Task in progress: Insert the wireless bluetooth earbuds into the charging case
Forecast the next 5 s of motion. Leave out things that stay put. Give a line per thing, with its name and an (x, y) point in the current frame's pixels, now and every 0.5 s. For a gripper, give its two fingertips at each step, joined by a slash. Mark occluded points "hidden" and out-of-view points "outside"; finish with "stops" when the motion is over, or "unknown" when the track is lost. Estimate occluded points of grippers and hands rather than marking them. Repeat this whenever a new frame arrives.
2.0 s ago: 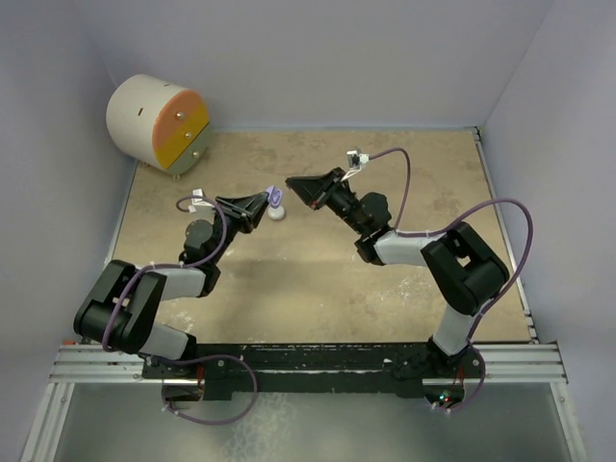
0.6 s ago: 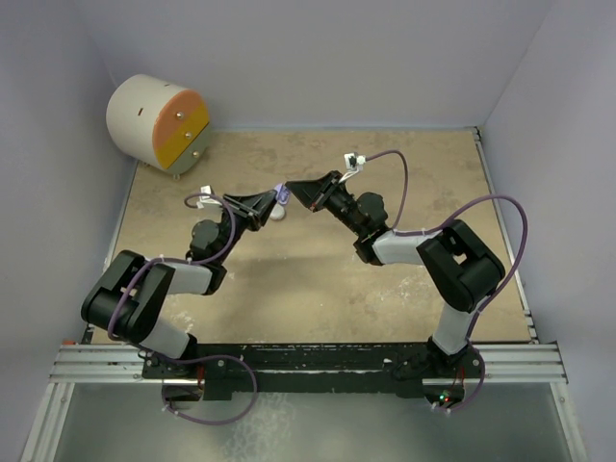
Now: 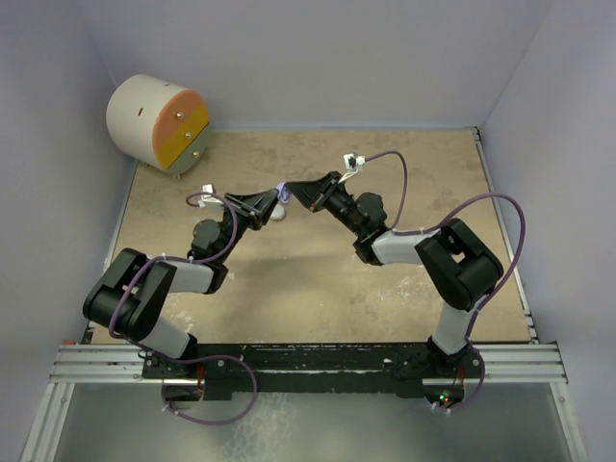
robot's right gripper: (287, 183)/(289, 183) (287, 183)/(289, 183) (288, 181)/(290, 181) (289, 181)/(290, 181) (289, 180)/(290, 180) (287, 182)/(291, 181) (287, 181)/(296, 180) (294, 169)/(310, 167) (302, 199)/(323, 196) (294, 213)/(316, 208) (289, 211)/(310, 206)

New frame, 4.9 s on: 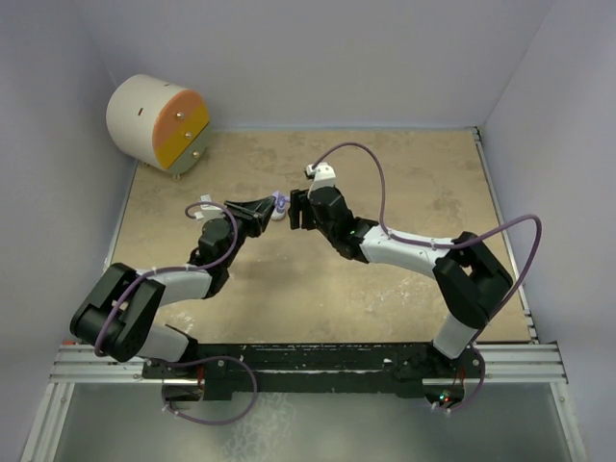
purple charging case: (280, 200) (280, 201) (279, 201) (280, 200) (282, 193) (284, 187) (287, 187) (289, 189) (290, 193) (289, 194) (299, 194)
robot's left gripper: (274, 202)/(274, 198) (275, 202)/(275, 198) (275, 202)/(275, 198) (276, 203)/(276, 199) (278, 204)/(278, 200) (278, 188)/(278, 184) (280, 188)/(279, 184) (286, 192)/(284, 188) (284, 195)/(283, 191) (282, 200)/(281, 196) (271, 210)/(271, 206)
robot's right gripper: (290, 210)/(311, 206) (287, 208)/(308, 203) (286, 209)/(307, 204) (289, 204)/(310, 200) (291, 198)/(313, 194) (300, 208)/(329, 201) (298, 209)/(328, 200) (289, 205)/(321, 196) (288, 203)/(319, 195) (299, 196)/(332, 192) (313, 186)/(346, 184)

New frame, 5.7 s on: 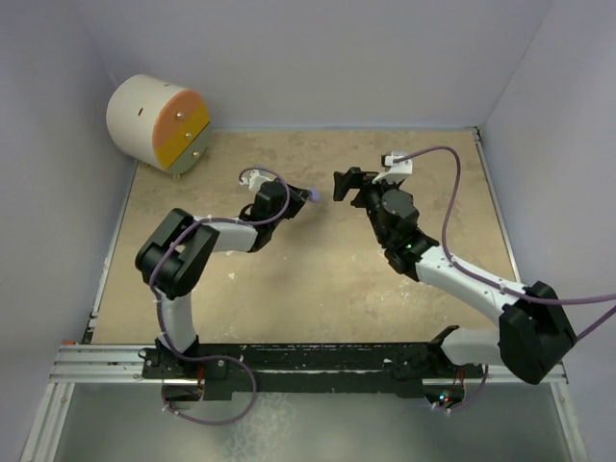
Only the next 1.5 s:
purple charging case: (313, 195) (326, 192) stops
robot's left gripper: (306, 195)/(309, 192) (320, 189)/(323, 187) (315, 193)/(323, 186) (257, 161)/(267, 149)

